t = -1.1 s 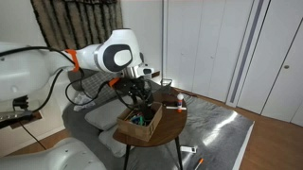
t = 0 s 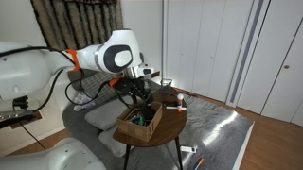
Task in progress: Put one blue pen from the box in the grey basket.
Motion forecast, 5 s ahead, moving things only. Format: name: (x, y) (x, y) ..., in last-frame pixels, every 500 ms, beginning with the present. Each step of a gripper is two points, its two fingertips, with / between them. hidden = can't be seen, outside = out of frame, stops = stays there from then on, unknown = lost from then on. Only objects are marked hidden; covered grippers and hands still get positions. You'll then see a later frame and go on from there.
blue pen: (141, 120) (141, 120) (141, 120) (140, 120) (139, 119) (138, 117) (139, 109) (141, 99) (154, 86) (162, 87) (164, 86)
gripper: (149, 108)/(137, 103) (142, 113)/(131, 106) (141, 118)/(132, 111) (141, 120)/(135, 115) (139, 117)/(138, 116) (136, 109)/(134, 108) (134, 96)/(133, 95) (138, 88)/(137, 86) (150, 74)/(149, 72) (157, 79)/(157, 77) (158, 79)/(158, 78)

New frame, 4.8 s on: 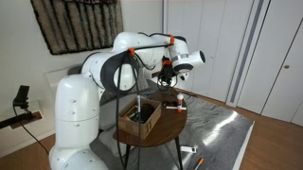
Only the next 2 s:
blue pen: (165, 88) (162, 82) hidden hidden hidden
gripper: (158, 80)/(158, 78) (160, 77)/(160, 75) (159, 74)/(159, 73) (159, 77)/(160, 74) (159, 74)/(161, 67)

